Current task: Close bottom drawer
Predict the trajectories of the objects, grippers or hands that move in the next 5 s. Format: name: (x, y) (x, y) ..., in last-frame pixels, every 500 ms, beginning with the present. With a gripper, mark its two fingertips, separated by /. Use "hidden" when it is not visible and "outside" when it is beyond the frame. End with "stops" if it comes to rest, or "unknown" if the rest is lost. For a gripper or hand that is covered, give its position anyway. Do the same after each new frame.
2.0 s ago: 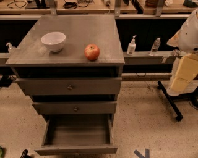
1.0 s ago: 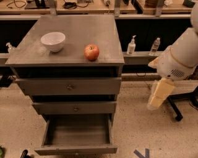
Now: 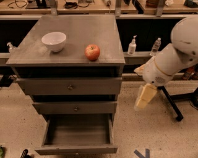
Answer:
white robot gripper with yellow fingers: (134, 71)/(136, 109) (123, 87)/(128, 120) (122, 90)/(126, 122) (120, 93)/(124, 124) (119, 99)/(124, 129) (117, 105)/(123, 134) (111, 119)/(116, 147) (108, 122)/(110, 149) (105, 123)/(107, 151) (103, 124)/(104, 152) (100, 125)/(98, 151)

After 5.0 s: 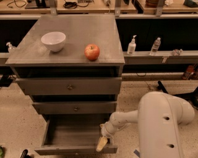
white robot gripper with yellow fingers: (100, 125)/(98, 151) (98, 126)/(97, 151) (95, 130)/(96, 153) (93, 135)/(97, 156) (91, 140)/(97, 157) (91, 140)/(98, 157) (92, 137)/(98, 157) (94, 133)/(98, 157) (94, 134)/(99, 157) (94, 136)/(98, 156) (93, 134)/(96, 152)

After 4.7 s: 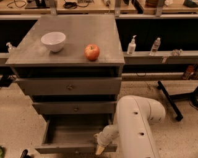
white robot gripper with yellow fingers: (94, 136)/(97, 154) (93, 133)/(95, 151) (92, 131)/(95, 148) (91, 130)/(94, 147) (91, 132)/(94, 149) (90, 136)/(94, 152) (90, 141)/(92, 153) (89, 143)/(92, 154) (89, 143)/(92, 153) (89, 143)/(91, 152) (89, 143)/(92, 151)

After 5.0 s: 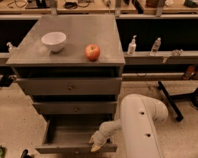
white robot gripper with yellow fingers: (89, 143)/(92, 151) (90, 143)/(92, 151) (91, 139)/(94, 151) (93, 135)/(95, 151) (93, 135)/(96, 151) (93, 135)/(96, 151) (94, 138)/(95, 150) (94, 141)/(95, 149) (94, 141)/(95, 149) (94, 141)/(95, 148) (94, 139)/(96, 148)

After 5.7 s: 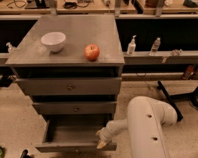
white robot gripper with yellow fingers: (96, 135)/(97, 148) (98, 138)/(99, 147) (99, 139)/(99, 146) (99, 139)/(99, 146) (99, 139)/(99, 146) (99, 139)/(99, 146) (98, 135)/(99, 146) (99, 127)/(101, 150) (98, 125)/(102, 152) (100, 136)/(102, 151) (102, 144)/(102, 146)

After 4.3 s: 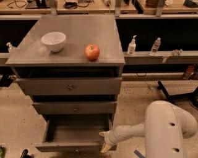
gray wooden drawer with metal knob: (78, 133) (78, 133) (78, 133) (78, 133) (78, 133) (78, 133) (78, 133) (78, 133) (78, 131) (78, 129) (79, 126)
white robot gripper with yellow fingers: (99, 133)/(101, 152) (101, 141)/(102, 148) (101, 146)/(101, 148) (100, 150)/(101, 152) (99, 154)/(99, 155) (97, 155)/(97, 157) (96, 154)/(96, 156) (95, 152)/(95, 154) (95, 148)/(95, 150) (95, 144)/(95, 146) (95, 140)/(95, 142)

